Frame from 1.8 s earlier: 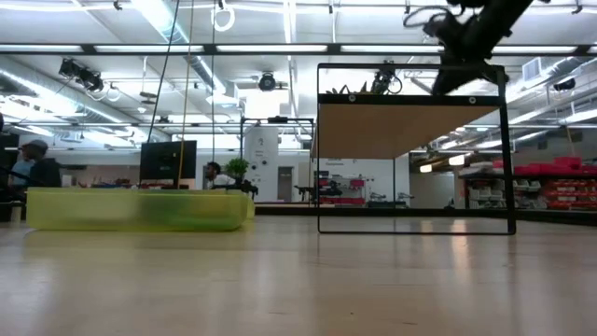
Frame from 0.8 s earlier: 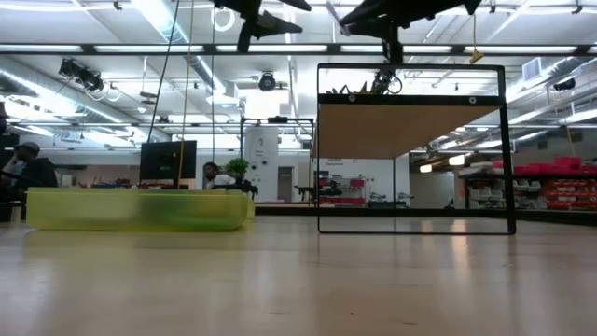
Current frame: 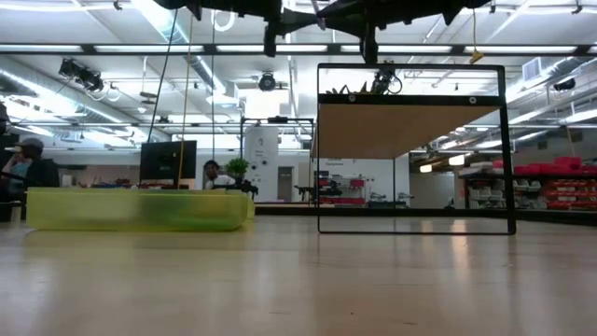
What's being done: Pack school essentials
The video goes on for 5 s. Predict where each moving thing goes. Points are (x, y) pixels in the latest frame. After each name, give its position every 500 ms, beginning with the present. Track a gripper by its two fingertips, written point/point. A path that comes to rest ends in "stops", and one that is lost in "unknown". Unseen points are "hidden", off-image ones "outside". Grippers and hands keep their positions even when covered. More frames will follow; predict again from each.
light purple pen: (317, 13) (313, 12) (309, 11) (267, 32) (227, 52) (179, 111) (142, 153) (135, 194) (133, 220) stops
robot's left gripper: (322, 17)/outside (325, 9)/(326, 4) (318, 10)/(319, 6) (284, 33)/(285, 29) (239, 63)/(239, 58) (194, 123)/(193, 119) (160, 164)/(157, 162) (150, 173)/(144, 169) (153, 168)/(148, 162) (140, 168)/(138, 162) (129, 163)/(127, 158)
robot's right gripper: (317, 16)/(317, 21) (317, 14)/(317, 20) (325, 9)/(326, 26) (369, 9)/(370, 26) outside outside outside outside outside (441, 8)/(439, 27) (465, 12)/(460, 32)

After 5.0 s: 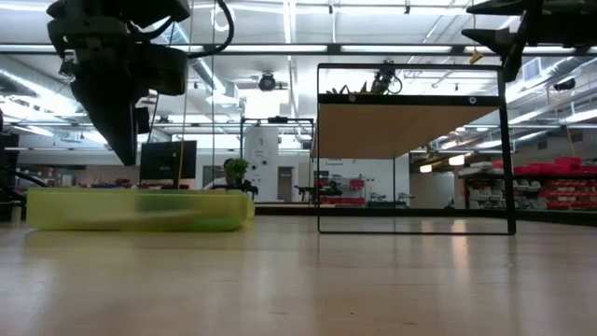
robot's left gripper: (129, 163)/(127, 158) (134, 156)/(132, 151) (137, 146)/(136, 141) (144, 134)/(144, 131) (176, 103)/(176, 102) (194, 73)/(194, 73) (176, 84)/(176, 83) (170, 123)/(169, 123) stops
robot's right gripper: (465, 12)/(460, 32) (457, 31)/(453, 47) (456, 47)/(453, 61) (452, 98)/(452, 109) stops

